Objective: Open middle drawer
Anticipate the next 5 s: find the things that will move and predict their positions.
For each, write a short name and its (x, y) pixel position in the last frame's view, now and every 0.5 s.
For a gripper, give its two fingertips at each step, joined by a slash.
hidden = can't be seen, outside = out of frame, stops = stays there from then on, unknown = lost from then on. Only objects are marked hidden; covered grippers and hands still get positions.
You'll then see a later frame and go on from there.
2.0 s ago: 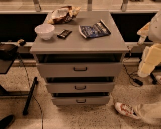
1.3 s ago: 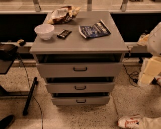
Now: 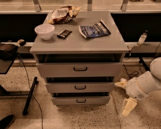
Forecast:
robot gripper: (115, 84)/(124, 115) (113, 85)/(120, 116) (109, 89)/(112, 119) (108, 87)/(109, 116) (104, 84)/(105, 111) (100, 81)/(101, 106) (99, 80)/(100, 106) (101, 79)/(103, 103) (103, 78)/(106, 100) (104, 79)/(107, 99) (102, 82)/(105, 99)

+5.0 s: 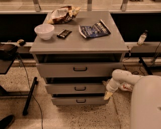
grey drawer with black handle: (80, 86) (80, 89) (80, 92) (80, 91) (80, 91) (80, 92) (80, 95) (80, 98) stops
robot gripper: (102, 82)/(105, 99) (101, 84)/(105, 101) (101, 85)/(107, 103) (100, 84)/(107, 103) (100, 87)/(106, 106) (99, 93)/(105, 108) (98, 99)/(103, 109) (98, 101)/(102, 110) (96, 97)/(100, 106) (97, 95)/(98, 97) (99, 99)/(100, 100)

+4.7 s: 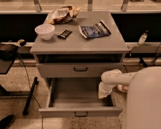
grey drawer with black handle: (80, 99) (80, 99) (81, 99) (81, 100) (81, 102) (81, 104) (81, 105) stops
robot gripper: (99, 96)/(100, 98) (100, 100)/(101, 101) (99, 104)/(100, 105) (98, 107)/(99, 108) (98, 111)/(99, 112) (99, 114)/(100, 116) (98, 113)/(99, 114) (97, 107)/(98, 109) (97, 105)/(98, 107) (97, 106)/(98, 108) (97, 99)/(100, 113)

